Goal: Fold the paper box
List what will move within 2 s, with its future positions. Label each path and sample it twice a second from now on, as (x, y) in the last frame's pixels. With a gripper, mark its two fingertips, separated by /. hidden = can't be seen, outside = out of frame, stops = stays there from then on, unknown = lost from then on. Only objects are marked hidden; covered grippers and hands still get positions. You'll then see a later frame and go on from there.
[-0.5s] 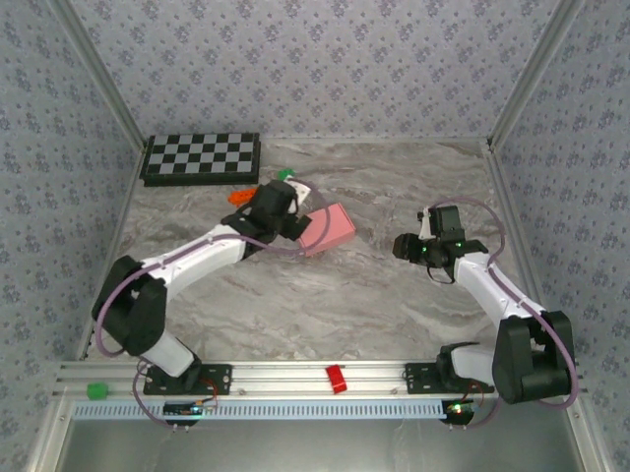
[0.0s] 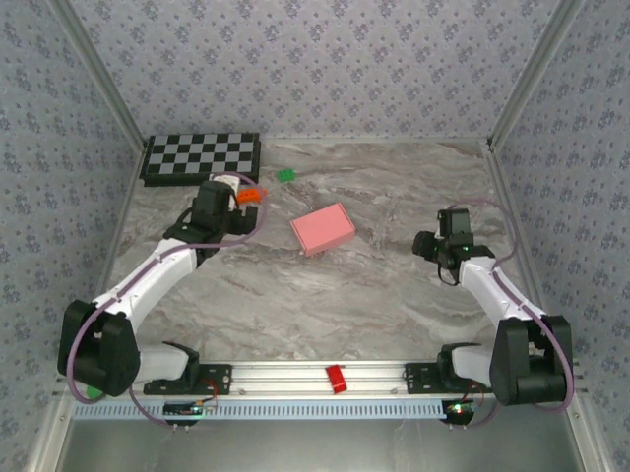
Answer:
robot's left gripper: (210, 205)/(247, 211) (166, 226)/(203, 221) (178, 229)/(212, 226) stops
robot's right gripper: (421, 243)/(437, 248) (445, 235)/(462, 242) (440, 228)/(460, 232) (430, 222)/(450, 223) (418, 225)/(450, 225)

